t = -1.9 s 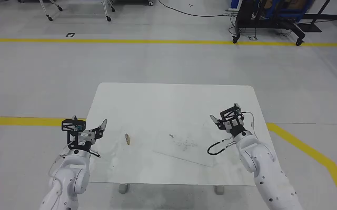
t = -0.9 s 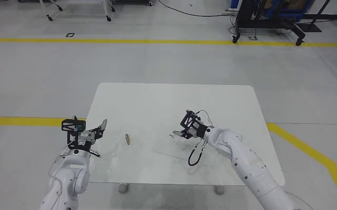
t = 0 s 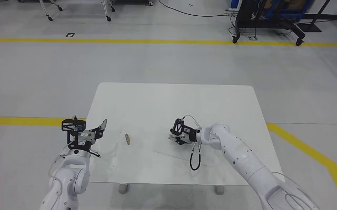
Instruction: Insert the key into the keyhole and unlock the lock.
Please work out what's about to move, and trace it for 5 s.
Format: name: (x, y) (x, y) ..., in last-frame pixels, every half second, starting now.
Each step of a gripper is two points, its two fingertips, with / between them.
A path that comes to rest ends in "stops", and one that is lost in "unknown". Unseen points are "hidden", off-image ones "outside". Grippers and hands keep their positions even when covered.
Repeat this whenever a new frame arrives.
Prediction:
small metal key: (171, 136) (171, 135) (168, 133) (166, 130) (168, 128) (170, 126) (172, 124) (171, 121) (165, 120) (156, 117) (155, 115)
robot's left gripper: (75, 117)/(109, 121) (75, 117)/(109, 121) (93, 117)/(124, 127) (124, 116)/(148, 137) (143, 119)/(159, 143) (142, 117)/(160, 139) (128, 110)/(151, 128) (127, 112)/(144, 126) (140, 119)/(144, 135) (147, 116)/(141, 126) (149, 117)/(147, 120)
robot's right gripper: (168, 139)/(171, 131) (170, 135)/(170, 135) (167, 134)/(167, 134) (164, 131)/(164, 130) (165, 130)/(165, 130) (168, 124)/(168, 124) (170, 123)/(170, 122) (172, 117)/(172, 117) (168, 115)/(168, 115) (158, 112)/(158, 112) (156, 109)/(156, 109)

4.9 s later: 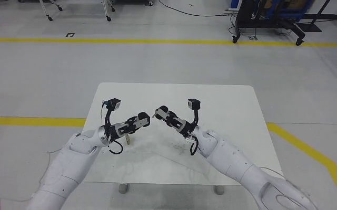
robot's left gripper: (149, 117)/(147, 121) (148, 115)/(147, 116) (153, 117)/(152, 118) (154, 116)/(154, 116) (151, 115)/(151, 115) (153, 118)/(153, 119) (150, 116)/(150, 116) (153, 118)/(153, 118) (152, 116)/(152, 116) (149, 115)/(149, 115) (152, 117)/(150, 118)
robot's right gripper: (157, 109)/(157, 109) (157, 110)/(157, 110) (155, 112)/(155, 112) (154, 113)/(154, 113) (156, 113)/(156, 113) (156, 112)/(156, 112) (157, 112)/(156, 112) (156, 112)/(156, 112) (155, 113)/(155, 113) (151, 117)/(151, 117) (153, 115)/(153, 115)

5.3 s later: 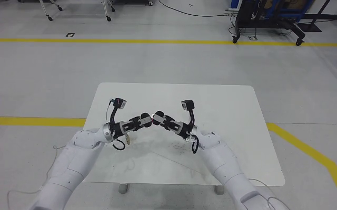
small metal key: (152, 118) (151, 117) (151, 120) (157, 135) (158, 135) (163, 132) (175, 124) stops
brass padlock: (127, 139) (127, 139) (127, 139) (127, 139) (127, 139) (127, 139) (127, 139) (127, 139) (129, 139) (132, 138) (135, 137)
robot's left gripper: (152, 118)/(151, 118) (151, 117)/(151, 117) (149, 122)/(149, 122) (156, 135)/(156, 135) (156, 135)/(156, 136) (149, 127)/(150, 129) (118, 129)/(133, 134) (120, 134)/(135, 136) (123, 135)/(133, 137) (130, 135)/(130, 135) (137, 131)/(137, 131)
robot's right gripper: (153, 116)/(153, 116) (155, 120)/(154, 117) (157, 129)/(158, 121) (158, 135)/(160, 132) (157, 136)/(157, 135) (164, 130)/(164, 130) (176, 125)/(176, 125) stops

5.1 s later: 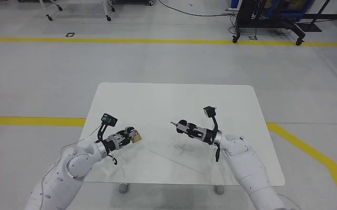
small metal key: (175, 124) (170, 119) (166, 119) (162, 119) (162, 114) (161, 113) (160, 113) (160, 112) (159, 112) stops
brass padlock: (135, 136) (143, 129) (149, 114) (151, 105) (152, 103) (152, 104) stops
robot's left gripper: (136, 131)/(137, 131) (145, 121)/(145, 121) (149, 116)/(149, 116) (154, 100)/(154, 100) (153, 98)/(153, 98) (154, 100)/(154, 100) stops
robot's right gripper: (176, 125)/(176, 125) (171, 118)/(171, 118) (168, 121)/(168, 121) (162, 120)/(162, 120) (163, 116)/(163, 116) (163, 112)/(163, 113) (162, 113)/(162, 113) (159, 114)/(159, 114) (160, 111)/(160, 111) (158, 110)/(159, 113) (159, 115)/(152, 125)

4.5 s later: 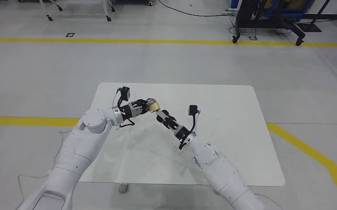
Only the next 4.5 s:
small metal key: (157, 112) (157, 112) (156, 113) (155, 113) (157, 113) (161, 112) (161, 114) (162, 127) (168, 141) (166, 140)
brass padlock: (153, 106) (153, 106) (153, 107) (153, 107) (154, 107) (157, 106) (157, 107) (160, 119) (167, 134) (167, 134)
robot's left gripper: (156, 101)/(156, 101) (156, 101)/(156, 101) (158, 103)/(158, 103) (158, 103)/(158, 103) (160, 105)/(159, 105) (159, 105)/(159, 105) (158, 102)/(158, 102) (163, 111)/(163, 111) (168, 129)/(169, 129) (156, 122)/(172, 118)
robot's right gripper: (158, 110)/(159, 113) (159, 115)/(152, 125) (155, 115)/(151, 120) (156, 112)/(152, 117) (156, 111)/(156, 112) (166, 109)/(165, 109) (161, 112)/(157, 117) (190, 106)/(172, 124) (206, 106)/(185, 121) (210, 104)/(187, 118)

